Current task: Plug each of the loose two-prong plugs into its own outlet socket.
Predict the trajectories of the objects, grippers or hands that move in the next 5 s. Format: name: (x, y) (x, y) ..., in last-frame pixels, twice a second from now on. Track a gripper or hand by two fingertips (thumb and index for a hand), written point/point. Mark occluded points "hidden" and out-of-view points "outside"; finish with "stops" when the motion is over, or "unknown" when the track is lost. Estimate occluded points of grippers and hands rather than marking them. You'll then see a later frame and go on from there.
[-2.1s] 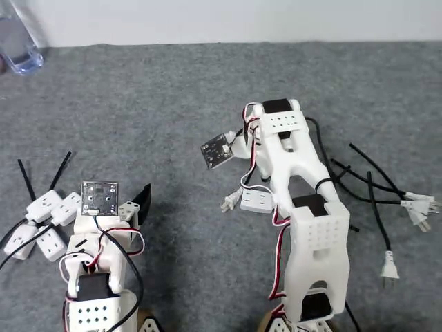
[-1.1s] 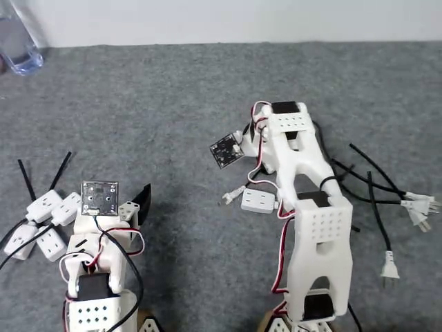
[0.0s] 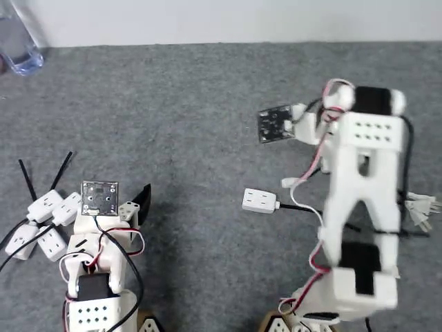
white two-prong plug with black cord: (312, 175) (307, 214) (310, 234) (314, 253) (316, 268) stops
white outlet socket with black cord: (277, 205) (277, 205) (277, 205) (277, 205) (277, 205) (277, 205) (267, 199) (261, 195) (261, 194) (261, 195) (260, 199)
right gripper: (333, 172)/(331, 164) (326, 214)/(326, 206) (323, 234)/(325, 223) (320, 254)/(324, 240) (313, 261)/(319, 243) (288, 225)/(295, 206) (266, 207)/(270, 188) (257, 203)/(259, 184) (253, 205)/(254, 185) (251, 203)/(249, 183) (250, 202)/(245, 181)

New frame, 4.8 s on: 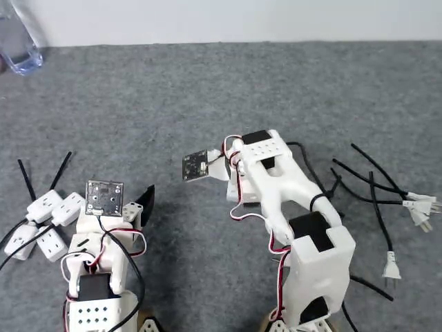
white outlet socket with black cord: (261, 196) (260, 203) (254, 207) stops
left gripper: (115, 188)/(154, 185) (115, 188)/(154, 185) (115, 188)/(154, 185) (115, 188)/(154, 185) (115, 188)/(154, 185) (115, 188)/(154, 185) (115, 188)/(154, 185) (115, 188)/(154, 185) (116, 188)/(155, 185) (122, 188)/(159, 190) (138, 188)/(171, 199)
right gripper: (251, 199)/(247, 178) (249, 206)/(242, 187) (242, 212)/(235, 192) (270, 224)/(267, 202) (287, 244)/(288, 222) (287, 266)/(291, 245) (289, 270)/(291, 251) (290, 269)/(293, 253) (291, 263)/(294, 251) (275, 243)/(281, 232) (246, 216)/(254, 205)

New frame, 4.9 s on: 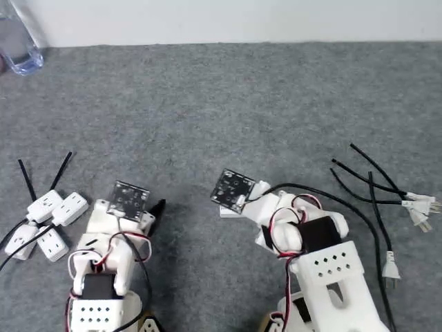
left gripper: (130, 190)/(164, 200) (173, 183)/(198, 196) (184, 189)/(223, 198) (197, 197)/(241, 200) (195, 194)/(237, 197) (199, 196)/(243, 199) (200, 196)/(244, 199) (200, 194)/(244, 197) (198, 193)/(244, 194) (198, 192)/(244, 194) (166, 184)/(210, 173)
right gripper: (249, 217)/(256, 207) (237, 209)/(244, 199) (241, 205)/(248, 195) (238, 205)/(245, 196) (232, 210)/(240, 200) (231, 208)/(239, 199) (232, 207)/(239, 197) (234, 208)/(242, 199) (239, 212)/(247, 202) (240, 212)/(248, 203) (245, 197)/(253, 188)

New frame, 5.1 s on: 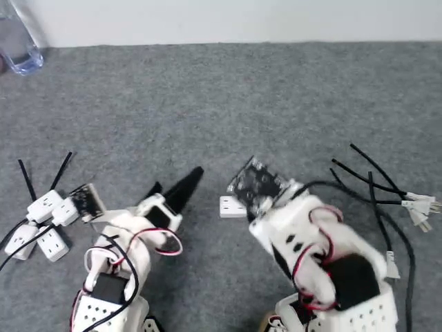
white two-prong plug with black cord: hidden hidden (260, 176) (248, 182) (251, 180) (250, 180) (248, 180) (244, 180) hidden hidden hidden
left gripper: (158, 182)/(202, 168) (139, 186)/(185, 170) (119, 190)/(169, 173) (125, 190)/(176, 177) (126, 190)/(177, 178) stops
right gripper: (247, 194)/(254, 184) (242, 190)/(246, 179) (238, 186)/(238, 174) (229, 195)/(227, 182) (233, 194)/(231, 182) (232, 196)/(230, 184) (231, 198)/(228, 185) (225, 199)/(223, 186) (219, 201)/(217, 189) (227, 203)/(224, 190) (227, 203)/(224, 190)

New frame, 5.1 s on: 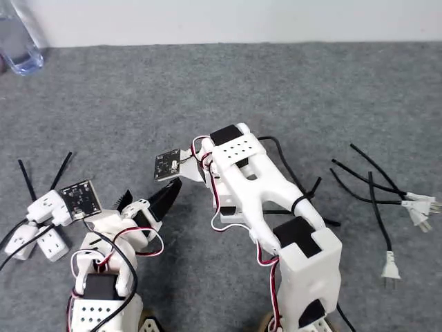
white outlet socket with black cord: (255, 212) (255, 212) (255, 212) (255, 212) (254, 212) (253, 210) (254, 201) hidden hidden hidden (256, 101)
left gripper: (128, 190)/(180, 178) (128, 192)/(180, 180) (116, 200)/(168, 186) (87, 216)/(139, 198) (72, 225)/(122, 204) (73, 224)/(124, 204) stops
right gripper: (227, 203)/(224, 190) (226, 200)/(224, 183) (227, 200)/(225, 178) (232, 204)/(228, 181) (234, 209)/(230, 189) (233, 208)/(229, 192) (234, 196)/(232, 183) (243, 167)/(247, 155) (250, 118)/(257, 107) (242, 85)/(251, 75) (234, 85)/(243, 76)
human hand: outside outside outside outside outside outside outside outside outside (275, 324)/(247, 313) (262, 319)/(233, 299)

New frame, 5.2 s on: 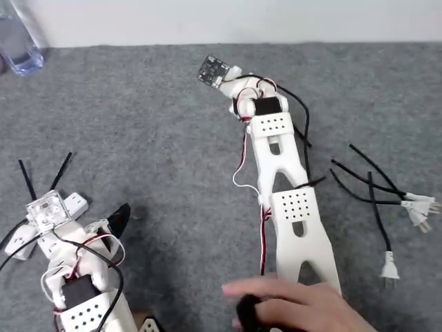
left gripper: (77, 224)/(128, 203) (77, 224)/(128, 203) (77, 224)/(128, 203) (77, 224)/(128, 203) (77, 224)/(128, 203) (77, 224)/(128, 203) (77, 224)/(128, 203) (71, 226)/(121, 205) (45, 230)/(83, 217) (25, 219)/(39, 242) (13, 207)/(27, 231)
right gripper: (233, 90)/(242, 80) (239, 77)/(265, 48) (244, 64)/(287, 15) (276, 67)/(322, 33) (307, 71)/(356, 52) (314, 104)/(359, 93) (299, 163)/(327, 158) (293, 191)/(311, 188) (282, 202)/(297, 199) (277, 205)/(292, 201) (275, 207)/(290, 203)

